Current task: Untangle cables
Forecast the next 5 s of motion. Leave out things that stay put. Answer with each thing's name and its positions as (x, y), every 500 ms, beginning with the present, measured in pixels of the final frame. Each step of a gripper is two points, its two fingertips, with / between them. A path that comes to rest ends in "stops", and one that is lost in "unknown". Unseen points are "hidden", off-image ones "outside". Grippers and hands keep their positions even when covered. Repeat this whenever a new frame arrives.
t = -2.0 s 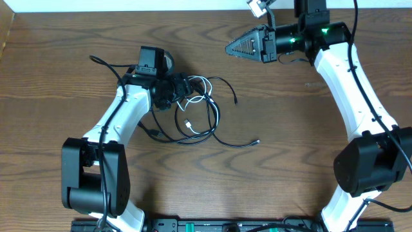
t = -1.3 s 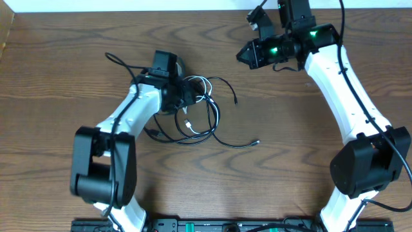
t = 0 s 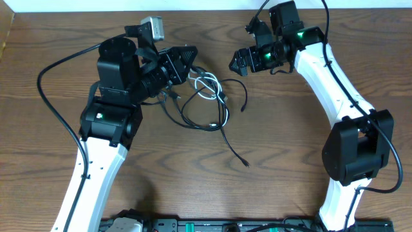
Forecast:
white cable: (211, 94) (211, 92) (206, 94) (199, 97) stops
thick black cable: (204, 112) (204, 112) (199, 115) (194, 119) stops
thin black cable: (201, 102) (201, 101) (196, 103) (191, 107) stops
robot's left gripper: (195, 49)/(196, 49) (192, 55)/(193, 55) (188, 60)/(189, 60) (183, 60)/(184, 59) (183, 60)/(184, 59) (183, 60)/(184, 60) (183, 61)/(184, 61) (184, 62)/(185, 62) stops

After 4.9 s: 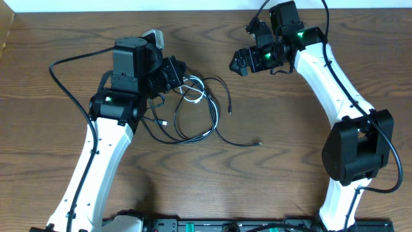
white cable: (199, 99) (199, 99) (200, 99) (200, 99) (195, 97) (190, 91) (185, 84) (192, 60) (184, 53) (188, 67) (196, 82)
thick black cable: (192, 119) (193, 119) (194, 120) (195, 120) (190, 118) (185, 113) (180, 107) (204, 95) (223, 99) (224, 107) (222, 112)
thin black cable: (190, 108) (190, 108) (190, 108) (191, 108) (186, 107) (181, 103) (176, 98) (199, 81) (224, 83) (221, 90) (216, 96)
robot's left gripper: (183, 65)/(184, 65) (183, 63)/(184, 63) (184, 55)/(185, 55) (194, 52)/(195, 52) (178, 47)/(179, 47) (184, 45)/(185, 44) (187, 40)/(187, 40) (164, 33)/(164, 33) (115, 30)/(116, 30) (148, 51)/(149, 50) (173, 72)/(173, 72)
robot's right gripper: (230, 67)/(255, 61) (228, 68)/(252, 62) (221, 69)/(241, 64) (197, 80)/(212, 71) (195, 86)/(209, 76) (190, 84)/(203, 75) (185, 79)/(197, 73) (224, 74)/(235, 74) (252, 78)/(268, 77) (241, 71)/(258, 68) (230, 77)/(244, 73)

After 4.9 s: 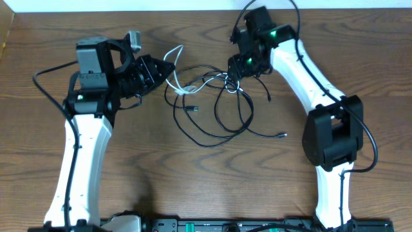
white cable: (193, 79) (202, 92) (202, 89) (204, 87) (206, 85) (208, 84) (179, 78) (153, 72) (134, 66) (138, 68) (156, 81)
thick black cable: (222, 112) (222, 112) (222, 112) (220, 119) (218, 125) (216, 132) (216, 132) (216, 132) (216, 132) (216, 132) (215, 139)
thin black cable: (216, 96) (216, 96) (216, 96) (213, 102) (210, 108) (207, 115) (207, 115) (207, 115) (207, 115) (207, 115) (206, 118)
robot's left gripper: (172, 68)/(173, 67) (190, 82)/(191, 82) (189, 83)/(190, 82) (190, 82)/(191, 81) (190, 79)/(191, 79) (196, 67)/(197, 66) (175, 32)/(175, 33) (124, 35)/(124, 35) (107, 32)/(108, 33) (109, 34)/(110, 34) (122, 32)/(122, 32)
robot's right gripper: (229, 75)/(243, 71) (231, 81)/(241, 78) (232, 80)/(234, 79) (220, 88)/(220, 88) (223, 61)/(223, 61) (230, 62)/(243, 58) (222, 65)/(244, 55) (195, 93)/(212, 72) (187, 112)/(198, 89) (179, 102)/(179, 102) (187, 101)/(187, 101)

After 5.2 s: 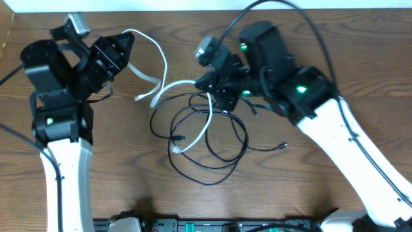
white cable: (167, 89) (183, 80) (191, 92) (191, 98) (196, 93) (277, 75) (357, 67) (402, 68) (403, 69) (405, 68) (405, 67)
robot's left gripper: (132, 36)/(132, 36) (176, 54)/(176, 53) (180, 56)/(180, 55) (179, 55)/(179, 54) (177, 56)/(178, 53) (159, 75)/(170, 54) (157, 76)/(169, 56) (157, 76)/(172, 58) (164, 75)/(182, 62) (180, 100)/(199, 96) (180, 114)/(198, 115)
robot's right gripper: (196, 85)/(196, 85) (202, 72)/(202, 72) (190, 82)/(193, 79) (182, 83)/(190, 72) (192, 63)/(192, 63) outside outside outside (409, 41)/outside (326, 28)/(355, 35) (291, 37)/(319, 40)

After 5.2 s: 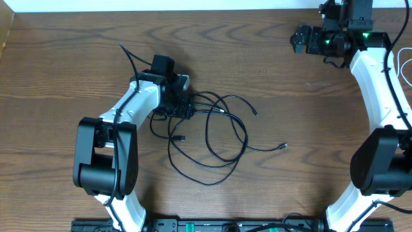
thick black cable: (214, 144) (214, 144) (216, 142) (208, 128) (181, 105) (171, 100) (165, 100) (164, 101) (164, 103) (204, 90) (215, 95)
thin black cable: (205, 121) (205, 121) (205, 120) (203, 118) (186, 107) (178, 106) (174, 107) (171, 108) (175, 114) (210, 82) (218, 76)
robot's left gripper: (175, 111)/(193, 114) (175, 113)/(188, 116) (180, 120)/(181, 120) (175, 73)/(176, 73) (150, 44)/(152, 44) (132, 22)/(134, 22) (126, 15)/(127, 15) (125, 14)/(127, 14) (127, 21)/(128, 21) (127, 71)/(128, 70) (146, 101)/(147, 101)
robot's right gripper: (291, 39)/(320, 42) (291, 40)/(320, 43) (286, 43)/(315, 46) (261, 50)/(289, 49) (234, 68)/(261, 62) (201, 88)/(224, 78) (197, 105)/(212, 98) (190, 114)/(203, 109) (202, 119)/(202, 119) (248, 38)/(248, 38) (254, 33)/(263, 30)

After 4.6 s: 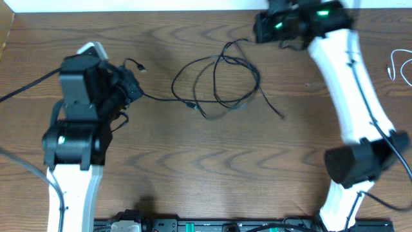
white cable: (404, 66) (404, 67) (402, 68) (397, 72) (397, 72) (397, 72) (397, 72) hidden hidden hidden hidden
thick black cable: (212, 87) (215, 97) (217, 104) (215, 103) (214, 104) (211, 106) (217, 98) (224, 95) (233, 93) (239, 92) (238, 96)
thin black cable: (217, 75) (219, 77) (220, 79) (220, 79) (221, 80) (221, 84) (230, 71) (240, 68) (250, 67) (258, 68) (259, 72)
robot's left gripper: (131, 76)/(133, 75) (148, 105)/(149, 105) (154, 103)/(171, 95) (167, 82)/(184, 75) (174, 81)/(189, 73) (187, 80)/(203, 73) (200, 74)/(219, 67) (226, 68)/(248, 61) (240, 63)/(259, 56) (241, 62)/(257, 59) (251, 68)/(261, 72)
robot's right gripper: (256, 24)/(256, 24) (251, 37)/(264, 34) (241, 52)/(254, 50) (240, 65)/(251, 62) (245, 66)/(246, 65) (239, 60)/(239, 60) (243, 27)/(243, 27) (247, 29)/(247, 29) (245, 32)/(245, 32) (254, 25)/(254, 25) (262, 21)/(262, 21)

